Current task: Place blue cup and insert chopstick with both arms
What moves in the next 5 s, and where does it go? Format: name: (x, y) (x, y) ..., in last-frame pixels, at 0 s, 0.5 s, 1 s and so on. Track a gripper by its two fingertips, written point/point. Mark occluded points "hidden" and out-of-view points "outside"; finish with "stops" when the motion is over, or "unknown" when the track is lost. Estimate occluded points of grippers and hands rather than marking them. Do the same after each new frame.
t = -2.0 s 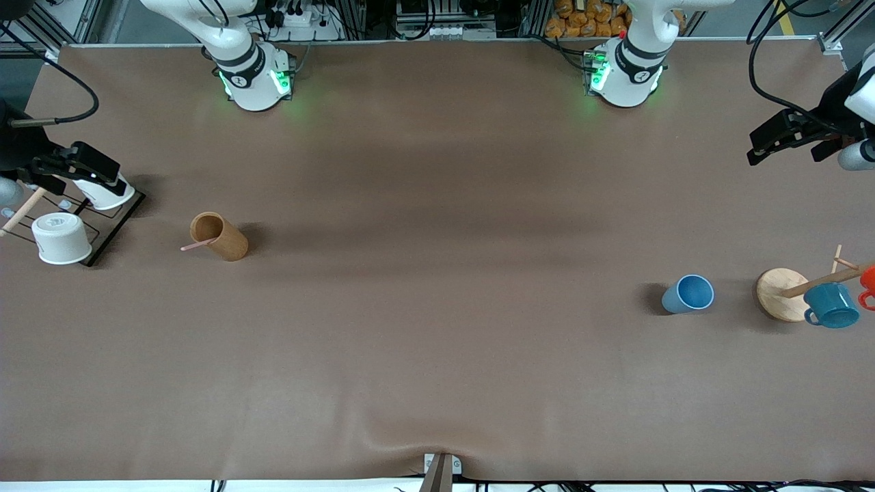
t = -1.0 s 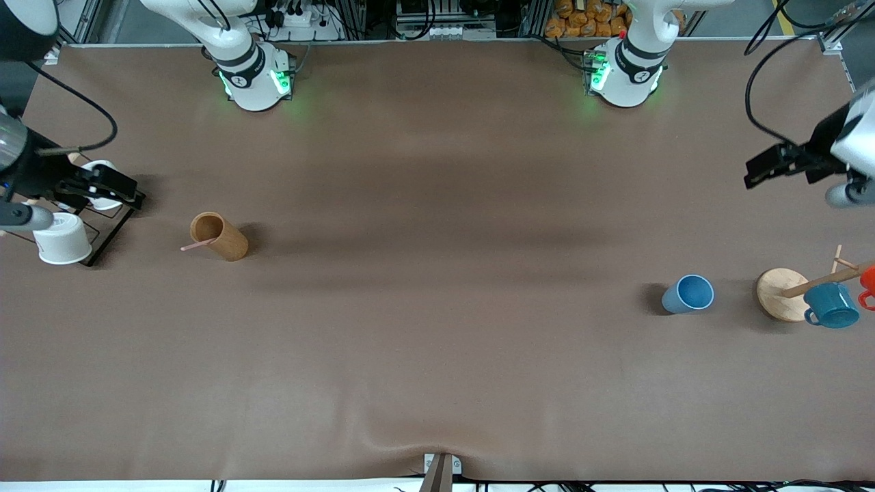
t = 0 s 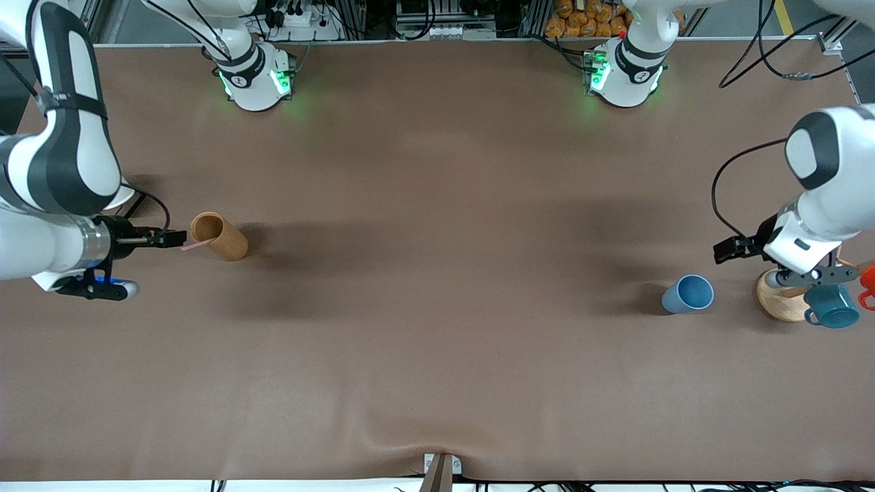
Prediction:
blue cup: (689, 294) (689, 294) (689, 294) (689, 294) (686, 294) (638, 277) (587, 259) (498, 224) (448, 210) (432, 206) (429, 205)
pink chopstick: (212, 241) (212, 241) (212, 241) (212, 241) (216, 241) (213, 235) (209, 229) (196, 216) (213, 213) (227, 213) (235, 216)
robot's left gripper: (719, 260)/(762, 257) (701, 281)/(741, 278) (693, 290)/(729, 287) (694, 292)/(714, 290) (702, 293)/(704, 292) (674, 283)/(676, 284) (605, 262)/(607, 262) (513, 223)/(515, 223) (458, 201)/(460, 200) (442, 199)/(444, 199) (437, 199)/(445, 197)
robot's right gripper: (148, 232)/(183, 235) (169, 237)/(194, 241) (176, 243)/(195, 246) (181, 246)/(192, 248) (185, 247)/(189, 248) (181, 245)/(185, 246) (175, 236)/(180, 237) (158, 214)/(163, 215) (176, 209)/(180, 210) (184, 209)/(187, 211) (190, 214)/(194, 216)

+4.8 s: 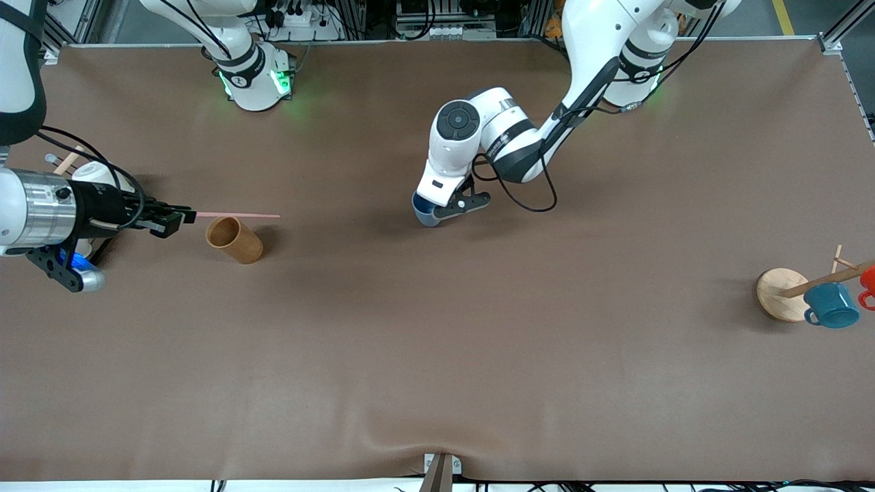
pink chopstick: (234, 215) (241, 217) (284, 210) (334, 201) (378, 193) (402, 188) (413, 199) stops
robot's left gripper: (441, 199)/(443, 198) (431, 208)/(453, 201) (465, 219)/(503, 202) (511, 234)/(551, 214) (566, 224)/(612, 207) (654, 210)/(706, 200) (713, 195)/(770, 191) (729, 190)/(786, 189) (733, 189)/(791, 188) (735, 180)/(794, 180) (735, 178)/(793, 178)
robot's right gripper: (191, 213)/(194, 215) (196, 216)/(199, 219) (243, 205)/(245, 207) (307, 193)/(309, 196) (345, 184)/(347, 188) (382, 177)/(385, 180) (388, 172)/(395, 182) (305, 160)/(331, 193) (186, 186)/(221, 206) (85, 204)/(131, 206) (67, 162)/(116, 163)

